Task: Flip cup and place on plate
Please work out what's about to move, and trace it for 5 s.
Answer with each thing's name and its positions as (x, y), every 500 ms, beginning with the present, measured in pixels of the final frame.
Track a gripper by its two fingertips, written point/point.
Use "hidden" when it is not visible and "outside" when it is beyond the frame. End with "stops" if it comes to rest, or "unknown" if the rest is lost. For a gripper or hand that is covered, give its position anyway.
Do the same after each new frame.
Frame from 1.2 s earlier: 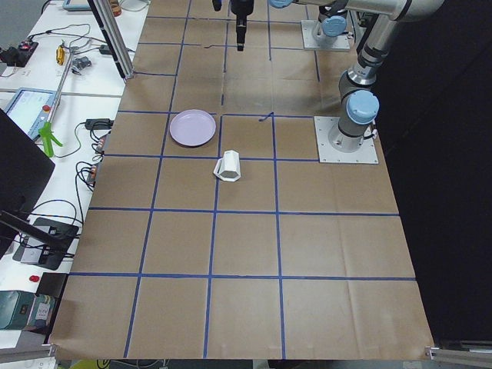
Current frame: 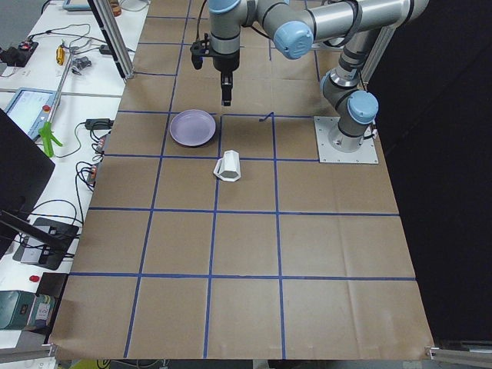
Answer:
white faceted cup: (228, 166) (228, 166) hidden hidden hidden (228, 166) (228, 161) (227, 151) (226, 142) hidden hidden
black robot gripper: (226, 106)/(226, 99) (224, 145)/(224, 137) (223, 173)/(223, 164) (222, 187)/(224, 176) (226, 179)/(227, 168) (230, 170)/(230, 160) (232, 160)/(232, 152) (232, 148)/(232, 142) (232, 137)/(232, 132) (220, 124)/(220, 121) (209, 112)/(209, 108)

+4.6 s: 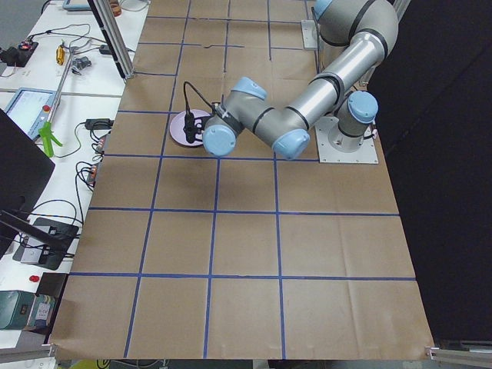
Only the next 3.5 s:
white faceted cup: hidden hidden (191, 98) (192, 104) (195, 114) (197, 121) stops
black robot gripper: (217, 121)/(218, 118) (207, 109)/(208, 106) (197, 97)/(198, 94) (194, 98)/(194, 95) (195, 108)/(194, 104) (198, 110)/(198, 106) (211, 89)/(211, 84) (224, 67)/(224, 61)

